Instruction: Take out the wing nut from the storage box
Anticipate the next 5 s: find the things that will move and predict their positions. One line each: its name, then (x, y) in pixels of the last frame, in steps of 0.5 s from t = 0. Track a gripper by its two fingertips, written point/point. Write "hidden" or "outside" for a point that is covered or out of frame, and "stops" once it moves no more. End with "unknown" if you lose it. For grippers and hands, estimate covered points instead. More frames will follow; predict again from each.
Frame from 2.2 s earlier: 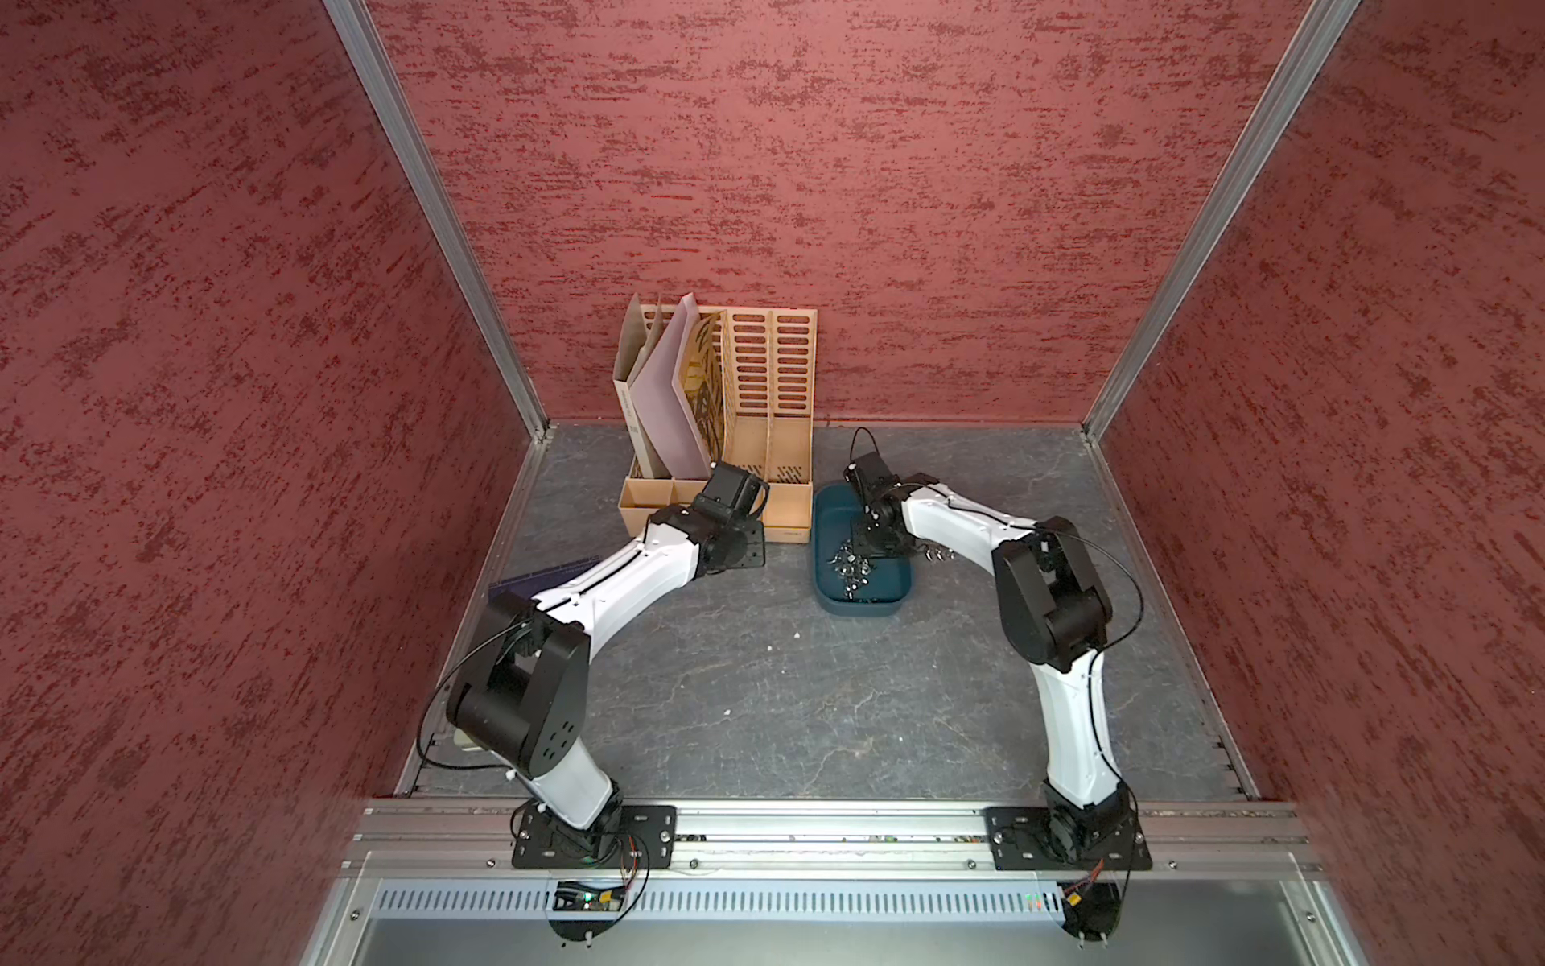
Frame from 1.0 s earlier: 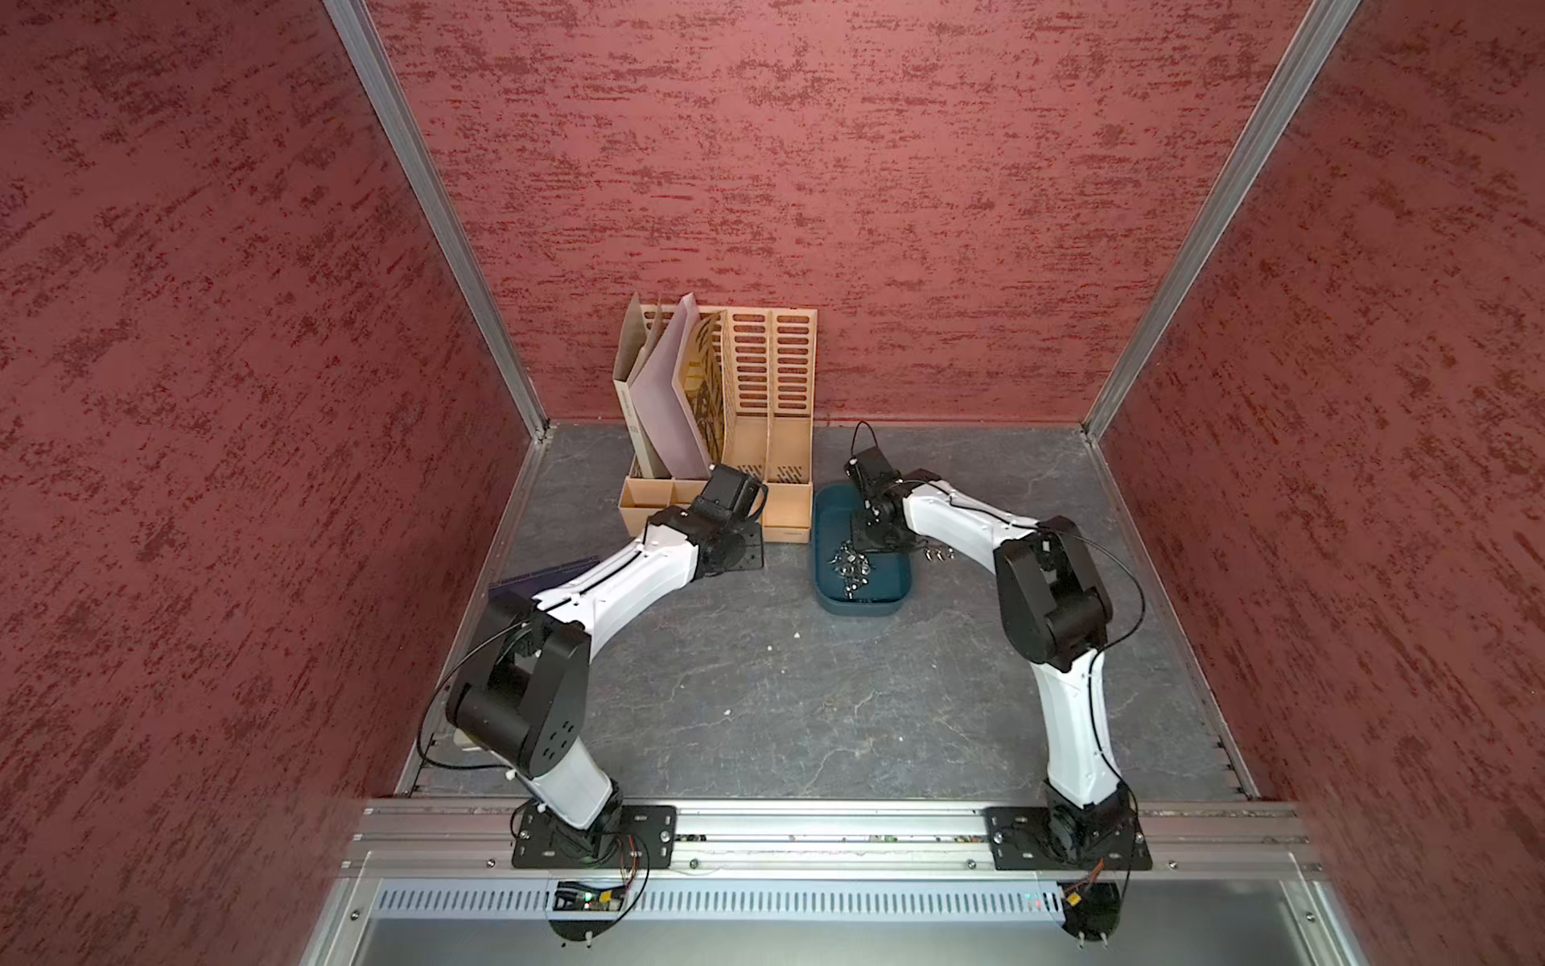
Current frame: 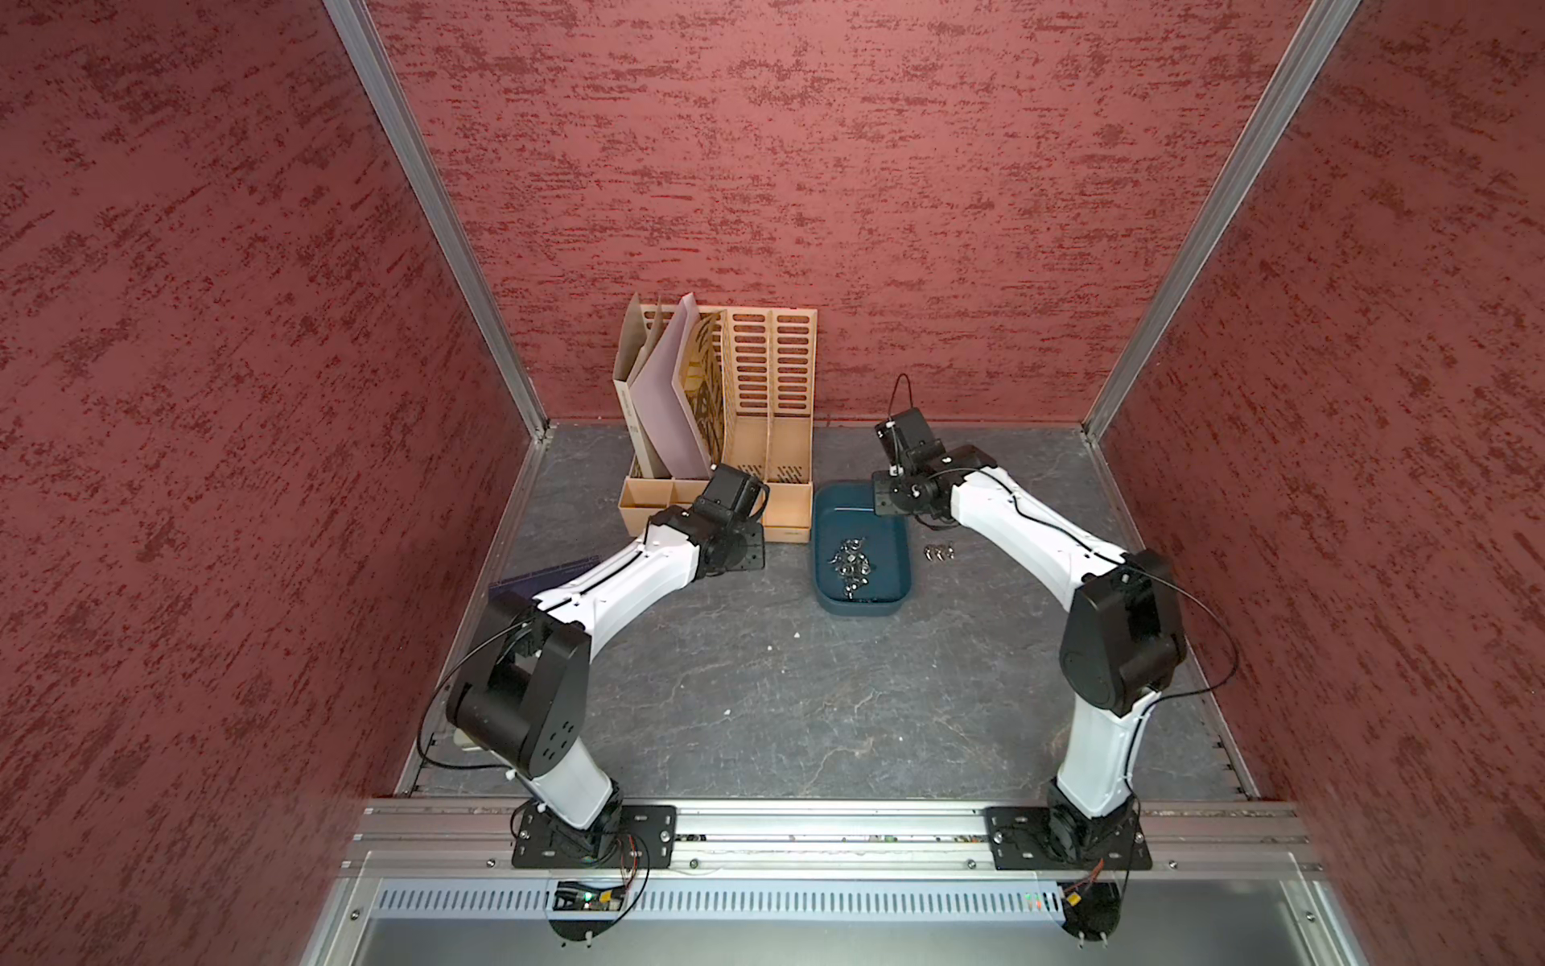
robot's right gripper: (894, 497)/(898, 497) (969, 519)/(973, 520) (973, 542)/(976, 542) (966, 556)/(969, 556) (964, 550)/(967, 550) (962, 550)/(965, 550) (959, 550)/(968, 551) (962, 531)/(971, 532) (898, 515)/(908, 514) (866, 536)/(875, 534) (857, 533)/(870, 531)

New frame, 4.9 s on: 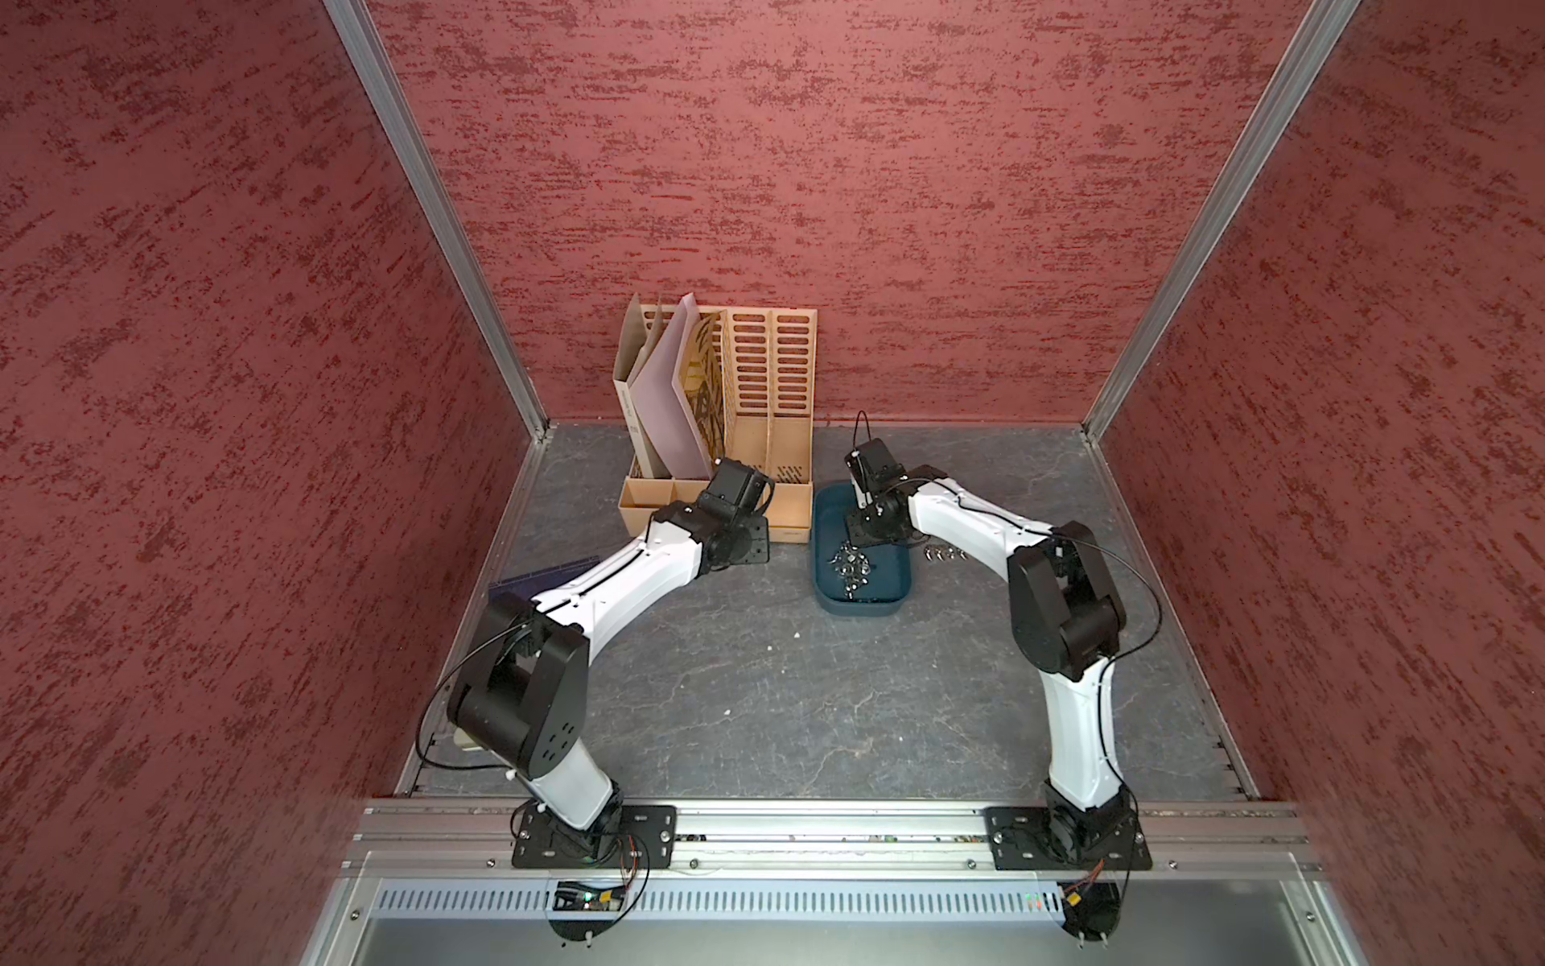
silver wing nut: (855, 543) (855, 543) hidden hidden hidden hidden hidden hidden hidden hidden (975, 555)
robot's right gripper: (860, 535)/(871, 533) (856, 536)/(869, 533) (857, 540)/(869, 538) (859, 539)/(866, 538) (861, 535)/(867, 534) (874, 513)/(877, 513) (920, 496)/(923, 496) (990, 532)/(993, 532) (983, 544)/(986, 545) stops

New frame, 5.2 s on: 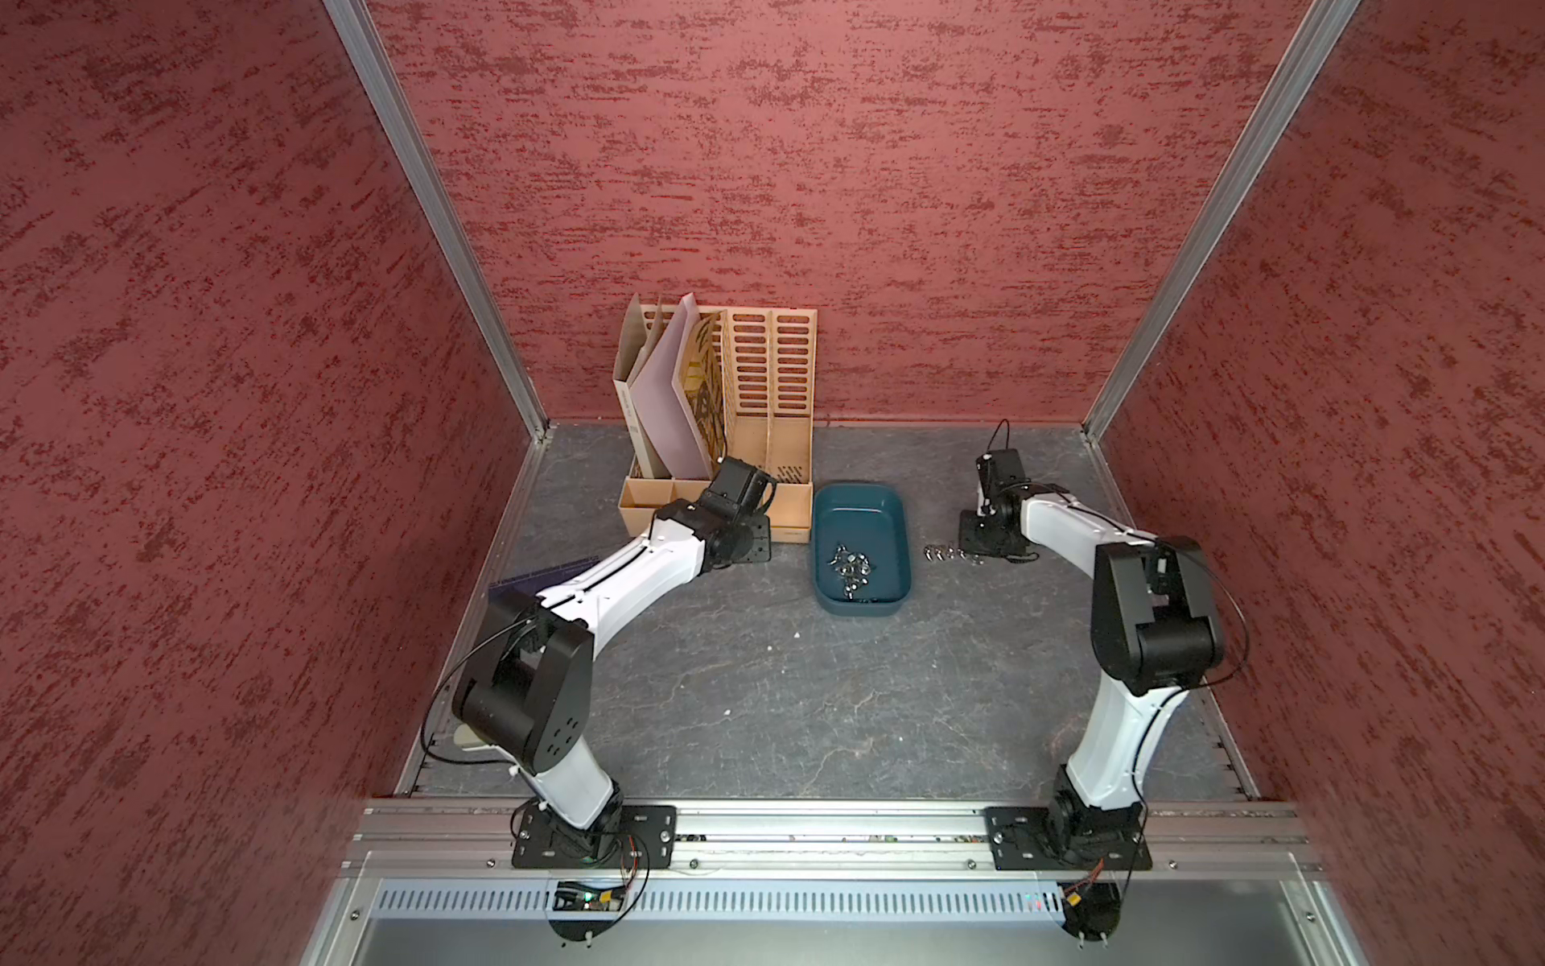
robot's right gripper: (975, 544)/(982, 545) (954, 526)/(964, 527) (879, 520)/(890, 518) (863, 556)/(875, 552) (858, 556)/(871, 552) (860, 563)/(872, 559) (864, 559)/(869, 557) (866, 548)/(869, 547) (855, 542)/(871, 538) (855, 559)/(870, 553) (859, 555)/(866, 553)

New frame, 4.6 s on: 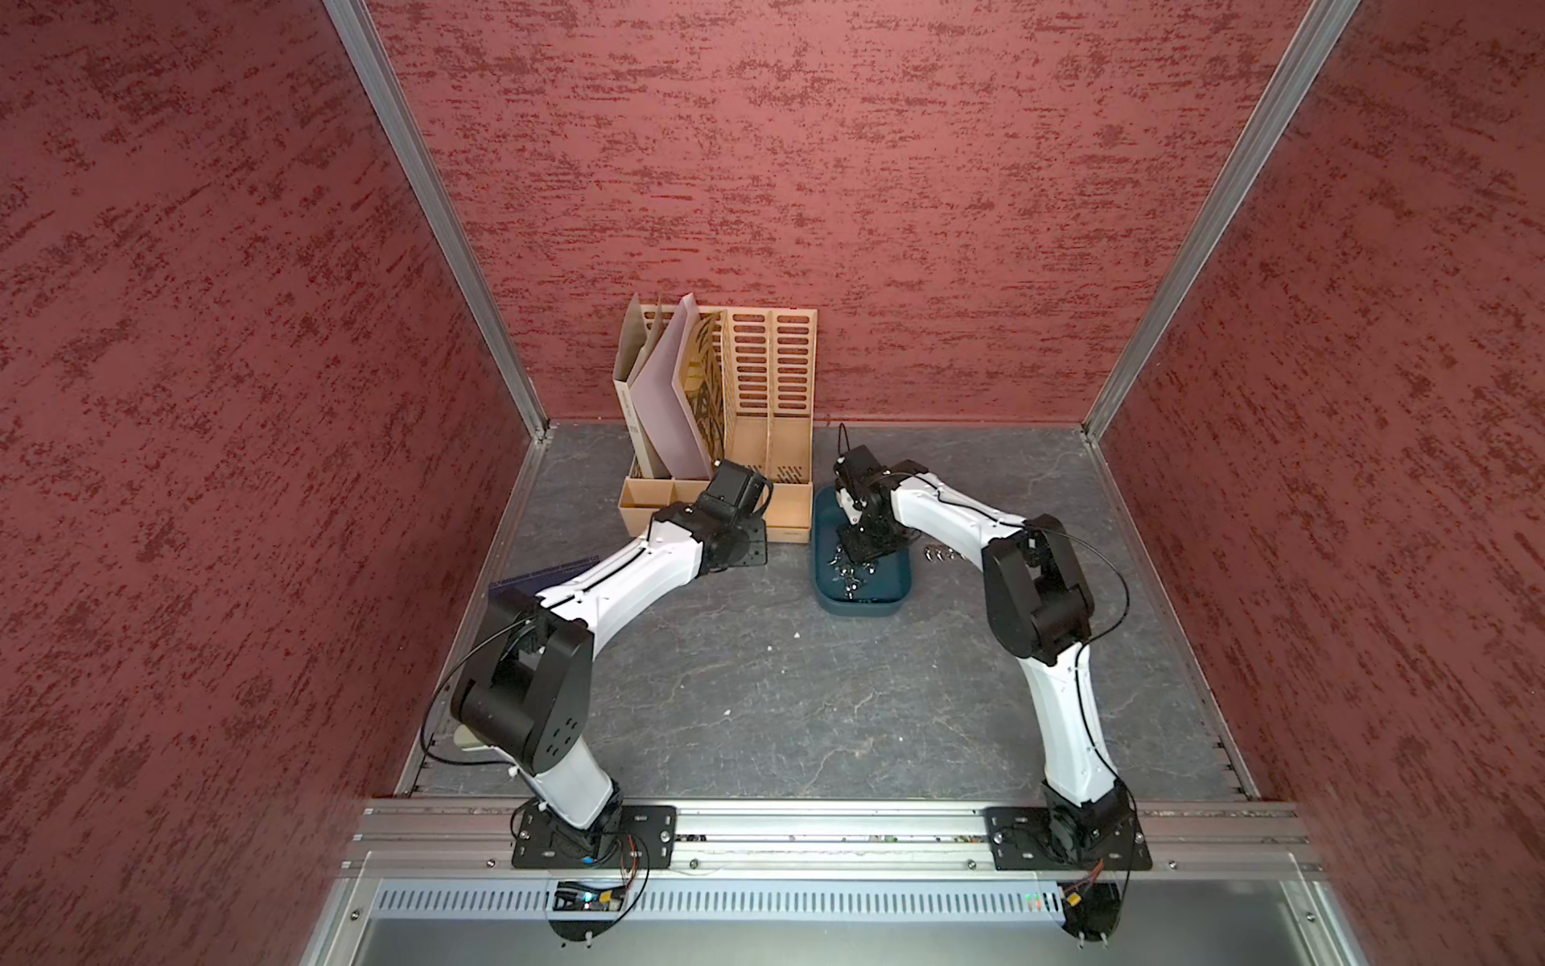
robot's right gripper: (857, 558)/(869, 553) (859, 555)/(865, 552) (861, 539)/(866, 537) (855, 536)/(869, 531) (847, 560)/(860, 553) (849, 557)/(861, 550) (847, 547)/(862, 540) (853, 549)/(865, 543) (855, 552)/(861, 549) (859, 552)/(862, 550) (880, 526)/(883, 525)

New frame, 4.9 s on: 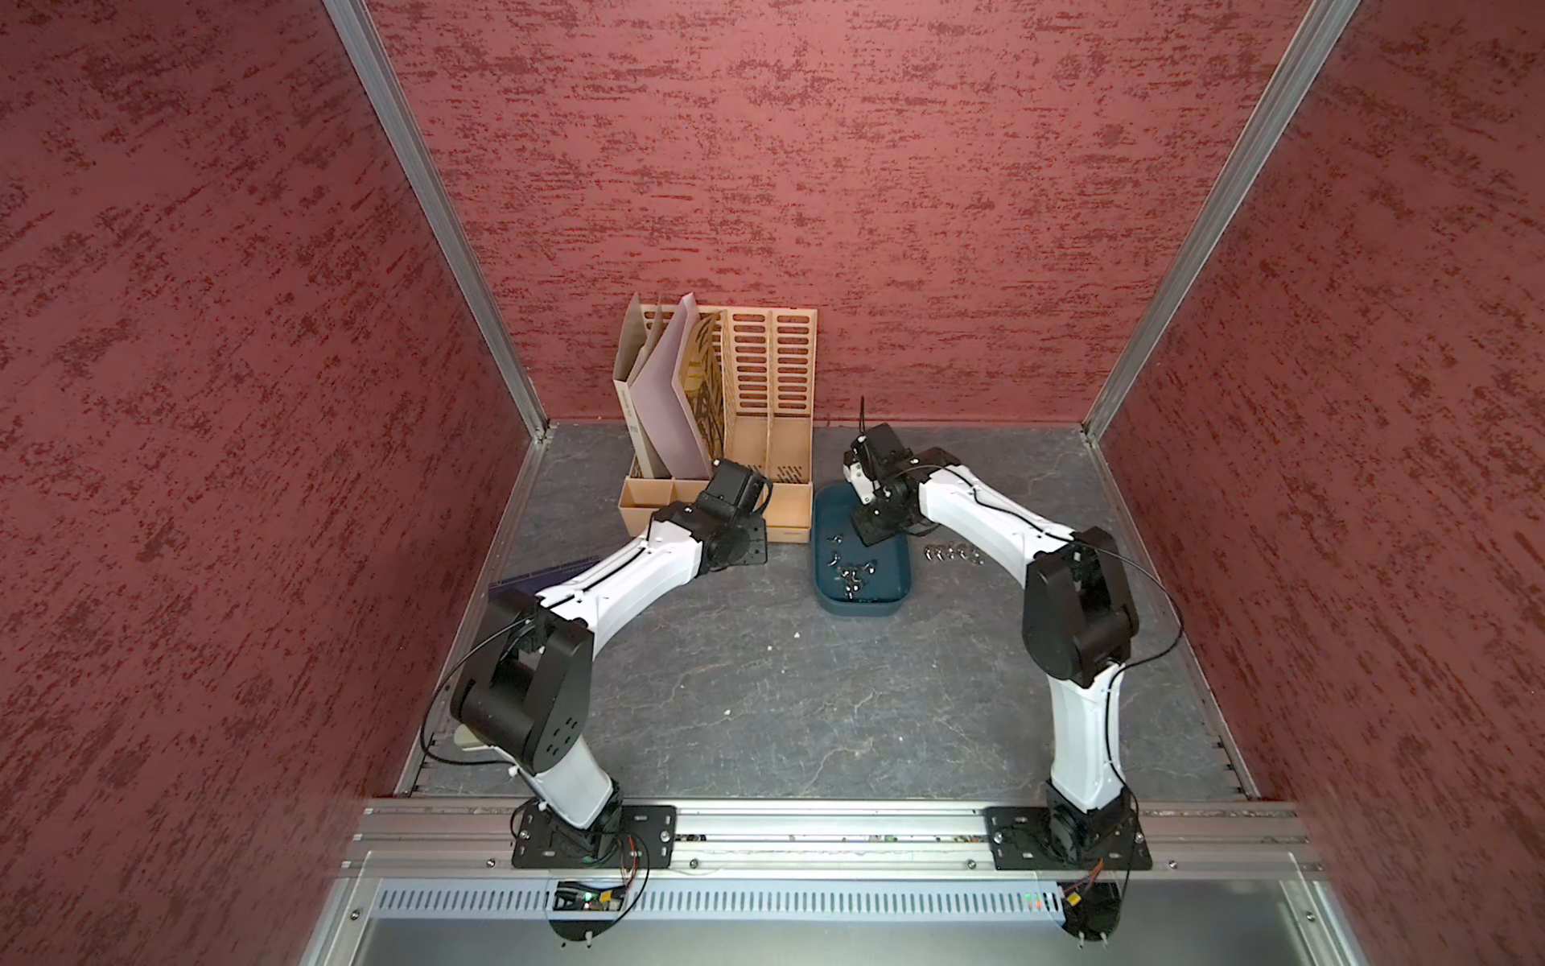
robot's right gripper: (870, 530)/(873, 529) (927, 530)/(930, 529) (937, 566)/(940, 565) (935, 572)/(938, 572) (934, 575)/(937, 575) (931, 575)/(941, 574) (918, 542)/(931, 540) (853, 521)/(867, 518) (839, 532)/(855, 530) stops

